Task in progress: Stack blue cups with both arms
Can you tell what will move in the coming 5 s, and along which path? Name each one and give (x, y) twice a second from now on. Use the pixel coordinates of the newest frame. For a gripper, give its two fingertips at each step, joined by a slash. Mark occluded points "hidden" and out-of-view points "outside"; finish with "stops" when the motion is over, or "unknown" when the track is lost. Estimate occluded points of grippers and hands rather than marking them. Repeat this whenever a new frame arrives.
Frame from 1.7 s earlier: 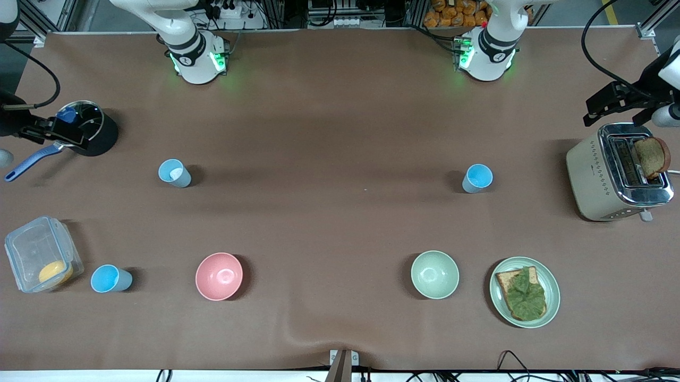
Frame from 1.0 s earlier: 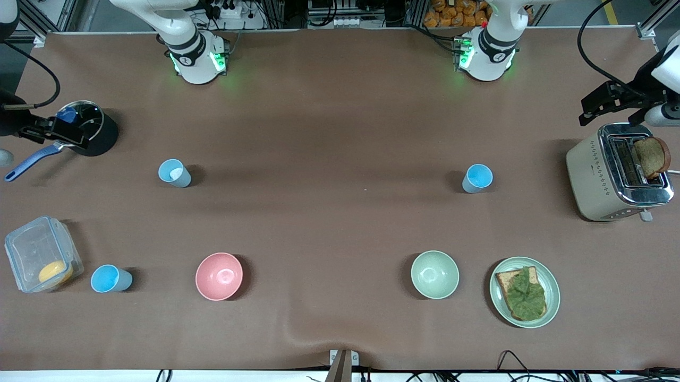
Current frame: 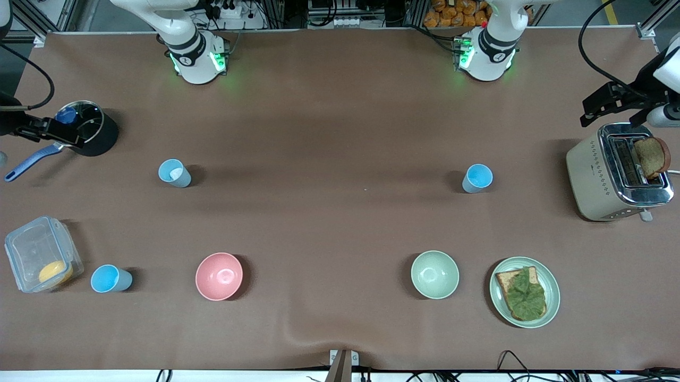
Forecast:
light blue cup: (174, 173) (174, 173) (174, 173) (174, 173) (174, 173) (174, 173) (174, 173) (175, 172) (181, 169) (242, 171) (303, 175)
robot's right gripper: (42, 139)/(82, 144) (43, 140)/(83, 146) (59, 150)/(97, 154) (89, 162)/(121, 166) (118, 167)/(146, 170) (141, 165)/(168, 166) (146, 166)/(172, 168) (159, 166)/(169, 167) (169, 165)/(170, 166) (226, 168)/(227, 168) (299, 168)/(301, 169)

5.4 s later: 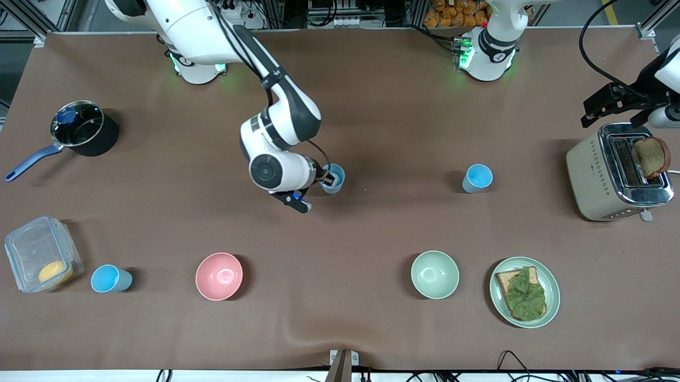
bright blue cup: (477, 178) (477, 178) (477, 178) (477, 178) (477, 178) (477, 178) (477, 178) (477, 178) (478, 178) (479, 178) (422, 168)
robot's left gripper: (585, 124)/(630, 124) (584, 128)/(629, 128) (594, 139)/(640, 137) (548, 160)/(589, 162) (510, 171)/(546, 174) (465, 178)/(496, 181) (457, 178)/(485, 179) (451, 181)/(478, 182) (463, 180)/(471, 180) (474, 179)/(475, 179) (424, 171)/(425, 171)
robot's right gripper: (323, 171)/(324, 171) (329, 171)/(335, 174) (306, 168)/(332, 182) (241, 169)/(271, 182) (195, 171)/(227, 183) (131, 170)/(165, 180) (81, 157)/(117, 166) (49, 140)/(88, 146) (45, 141)/(86, 145) (42, 147)/(84, 151) (41, 147)/(83, 151)

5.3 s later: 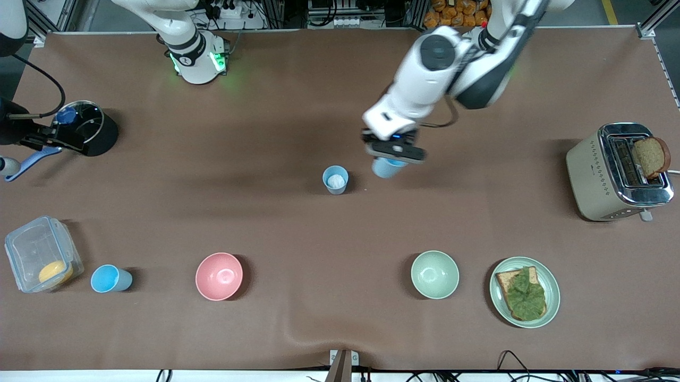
bright blue cup: (389, 162) (367, 167) (345, 171) (336, 175) stops
robot's left gripper: (376, 157)/(377, 157) (338, 163)/(339, 163) (327, 166)/(328, 166) (327, 166)/(328, 166) (324, 166)/(330, 166) (321, 167)/(338, 168) (393, 185)/(427, 182) (513, 152)/(553, 148) (576, 143)/(617, 139) (582, 139)/(624, 134) (600, 140)/(643, 134)

